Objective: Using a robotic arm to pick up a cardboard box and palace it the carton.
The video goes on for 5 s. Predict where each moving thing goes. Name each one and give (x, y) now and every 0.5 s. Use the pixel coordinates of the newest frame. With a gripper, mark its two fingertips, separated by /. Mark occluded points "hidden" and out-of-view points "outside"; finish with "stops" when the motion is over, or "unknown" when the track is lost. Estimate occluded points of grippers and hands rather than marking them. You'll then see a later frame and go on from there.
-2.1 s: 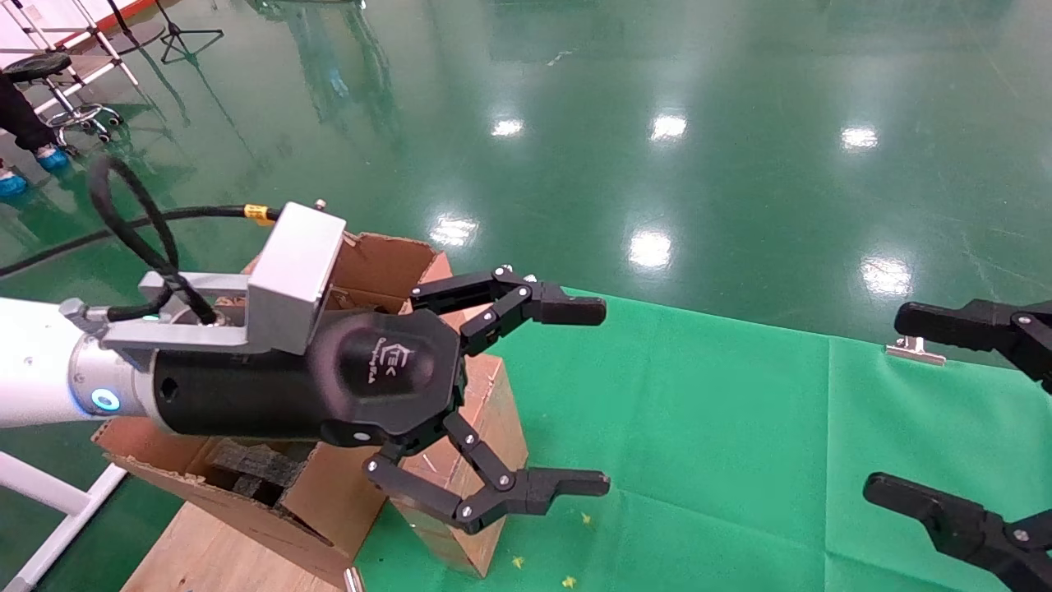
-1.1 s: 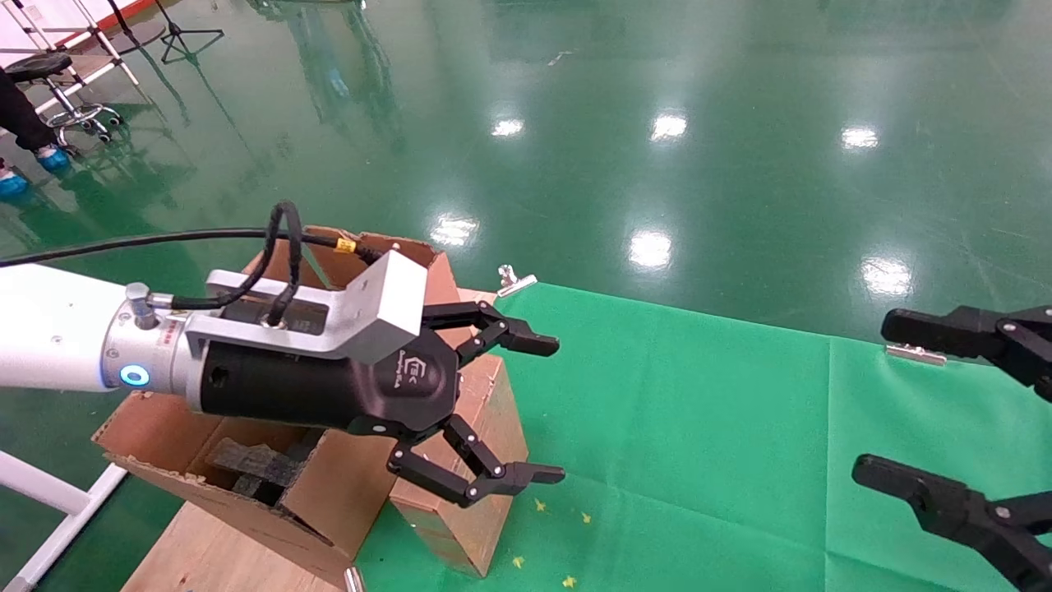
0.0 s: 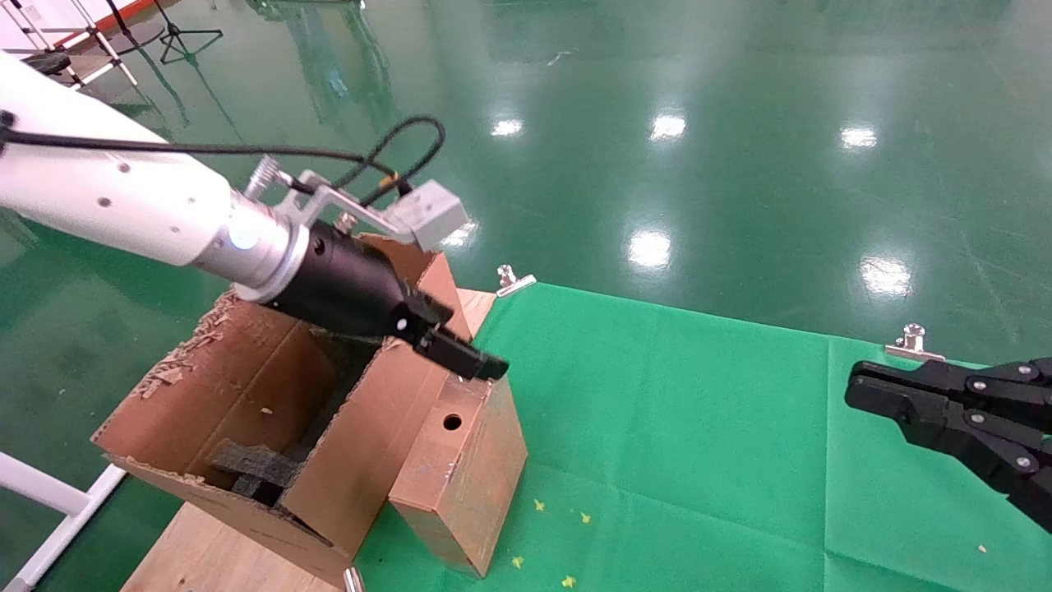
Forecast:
small brown cardboard box: (462, 462) (462, 462) (462, 462) (463, 462) (464, 465) (460, 377) (375, 232) (253, 247) (246, 309) (238, 372) (247, 376)
robot's left gripper: (506, 377)/(468, 328) (498, 436)/(459, 387) (497, 458)/(460, 407) (500, 462)/(463, 410) (498, 457)/(466, 414) (497, 383)/(479, 361) (368, 160)/(352, 145) (247, 267)/(232, 255) (239, 311)/(224, 301) (235, 335)/(222, 327) (243, 370)/(231, 363)
robot's right gripper: (1014, 440)/(1018, 422) (1015, 435)/(1016, 427) (1015, 435)/(1016, 427) (1015, 436)/(1017, 425) (1016, 455)/(1024, 409) (1033, 500)/(1050, 382) outside outside stops

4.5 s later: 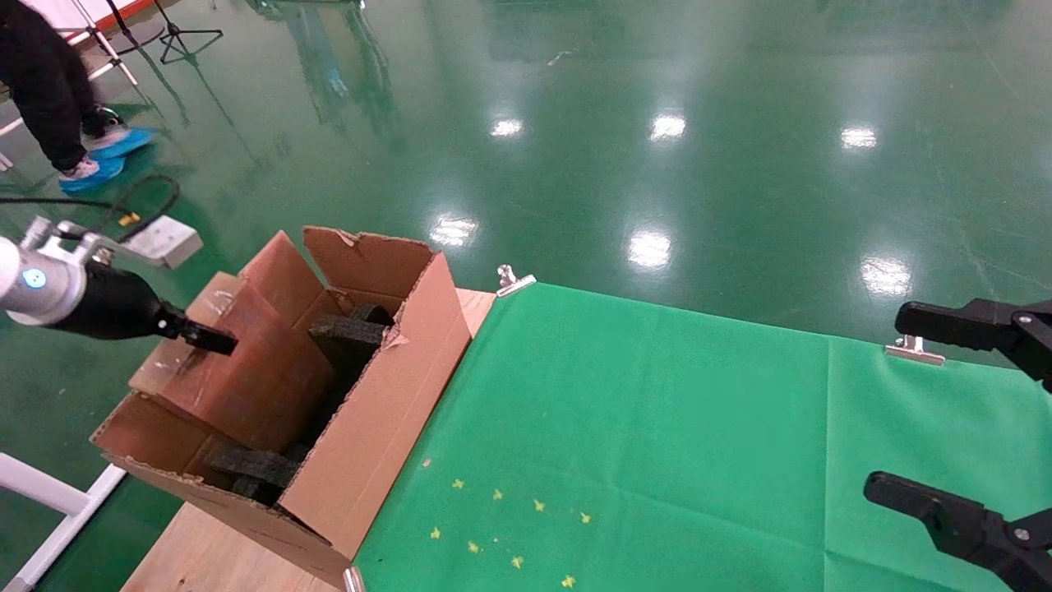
small brown cardboard box: (238, 372) (247, 376) (256, 381) (271, 392) (312, 426) stops
robot's left gripper: (235, 335)/(222, 327) (243, 370)/(231, 363) (246, 376)/(233, 368) (249, 379)/(226, 366) (289, 320)/(255, 296) (304, 279)/(267, 244) (350, 285)/(318, 249) (444, 303)/(419, 257) (522, 335)/(503, 270) (583, 403)/(574, 298) (601, 486)/(603, 332)

